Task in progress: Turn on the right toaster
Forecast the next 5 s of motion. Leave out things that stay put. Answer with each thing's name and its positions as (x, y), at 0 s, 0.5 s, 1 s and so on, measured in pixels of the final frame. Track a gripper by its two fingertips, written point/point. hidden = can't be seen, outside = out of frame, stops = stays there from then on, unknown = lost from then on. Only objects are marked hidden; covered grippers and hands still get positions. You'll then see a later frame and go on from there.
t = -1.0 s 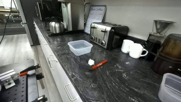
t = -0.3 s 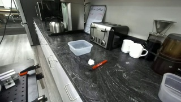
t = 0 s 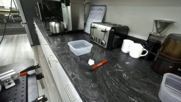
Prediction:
black toaster lever: (104, 31) (104, 31) (104, 31) (104, 31) (104, 31) (104, 31) (104, 31) (104, 31) (104, 32) (103, 35) (103, 38)
black robot gripper: (61, 3)/(68, 6) (75, 6)/(83, 8) (81, 10)/(90, 11) (84, 11)/(93, 11) (90, 18)/(94, 19) (98, 18)/(100, 18) (100, 24)/(101, 23) (101, 28)/(102, 27) (102, 31)/(103, 30) (102, 34)/(103, 34) (102, 37)/(103, 36)

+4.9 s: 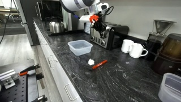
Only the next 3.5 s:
black toaster lever: (103, 37) (103, 38) (103, 38) (103, 38) (103, 34) (104, 31) stops
black robot gripper: (102, 37)/(103, 36) (102, 38)/(103, 37) (102, 38)/(103, 37) (101, 37)/(102, 36) (100, 34)/(102, 33) (99, 31)/(100, 31) (95, 28)/(97, 28) (93, 25)/(94, 25)

